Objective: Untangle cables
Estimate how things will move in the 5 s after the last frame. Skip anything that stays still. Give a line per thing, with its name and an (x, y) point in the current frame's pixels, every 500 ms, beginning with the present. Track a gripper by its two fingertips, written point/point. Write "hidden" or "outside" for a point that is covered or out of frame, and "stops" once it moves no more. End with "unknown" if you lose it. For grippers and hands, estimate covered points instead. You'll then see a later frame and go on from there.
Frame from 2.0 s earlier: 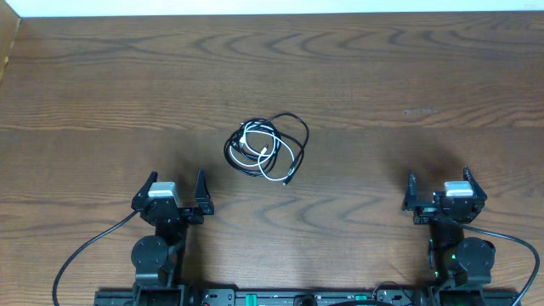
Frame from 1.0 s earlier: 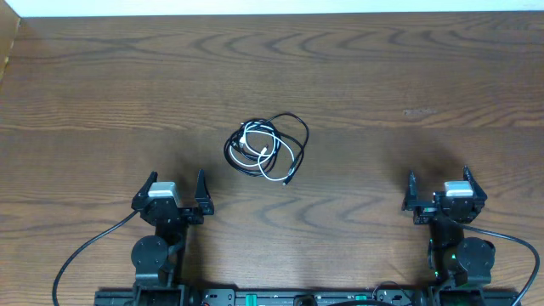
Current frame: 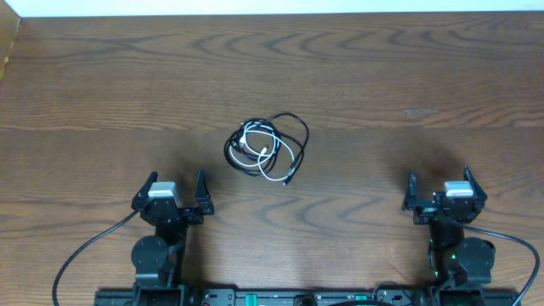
robot's right gripper: (411, 172)/(461, 169) (411, 172)/(461, 169) (411, 172)/(461, 169) (411, 172)/(461, 169) (411, 172)/(461, 169) (411, 172)/(461, 169) (411, 172)/(461, 169) (411, 170)/(462, 168) (388, 176)/(434, 159) (393, 175)/(437, 157) (408, 147)/(457, 129)

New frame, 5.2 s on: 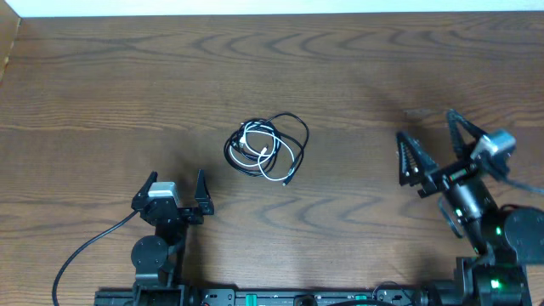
robot's right gripper: (397, 131)/(440, 113) (384, 133)/(415, 128) (365, 170)/(394, 179) (365, 166)/(383, 169) (360, 181)/(360, 181) (349, 190)/(349, 190) (349, 194)/(353, 195) (336, 183)/(360, 190) (338, 176)/(369, 184) (346, 177)/(372, 184) (344, 178)/(371, 184)

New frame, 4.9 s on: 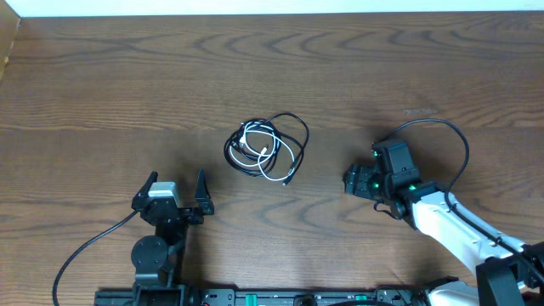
robot's right gripper: (345, 178)/(371, 184) (355, 185)/(355, 185) (346, 153)/(346, 153) (302, 148)/(323, 146) (292, 163)/(329, 155) (301, 153)/(338, 146) (294, 149)/(331, 142) (294, 147)/(330, 139) (296, 146)/(329, 139) (313, 143)/(313, 143) (315, 143)/(315, 143)

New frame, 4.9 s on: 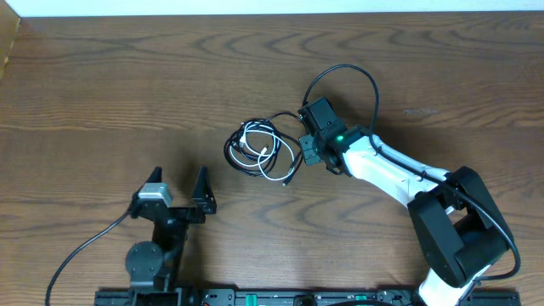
robot's left gripper: (161, 168)/(204, 168) (172, 153)/(211, 156) (193, 154)/(230, 142) (204, 176)/(238, 159) (217, 159)/(227, 153) (209, 158)/(218, 151) (214, 169)/(222, 163) (229, 172)/(231, 171) (227, 175)/(236, 172) (224, 170)/(230, 168) (223, 172)/(234, 166)
robot's right gripper: (315, 143)/(315, 143) (316, 143)/(322, 141) (319, 131)/(344, 126) (317, 132)/(345, 126) (316, 134)/(344, 128) (305, 138)/(334, 131) stops

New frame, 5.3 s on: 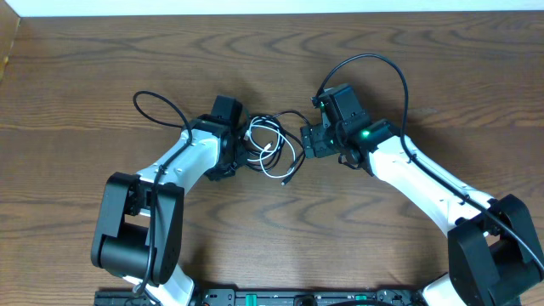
black cable: (269, 143) (271, 141) (272, 141) (274, 141) (275, 148) (278, 169) (281, 198) (283, 198) stops
white cable: (264, 145) (267, 143) (268, 143) (270, 143) (272, 150) (274, 172) (275, 200) stops
robot's left gripper: (223, 169)/(236, 161) (226, 162)/(236, 156) (223, 167)/(236, 159) (231, 156)/(244, 146) (245, 157)/(249, 154) (238, 189)/(240, 188) (244, 212)/(245, 211) (248, 186)/(255, 183) (250, 179)/(262, 174) (262, 194)/(273, 190) (263, 195)/(277, 190)
robot's right gripper: (303, 138)/(334, 131) (303, 138)/(334, 131) (302, 139)/(335, 130) (301, 139)/(335, 130) (301, 139)/(336, 130) (301, 139)/(336, 130) (307, 141)/(333, 134) (309, 138)/(336, 130) (313, 137)/(349, 127) stops

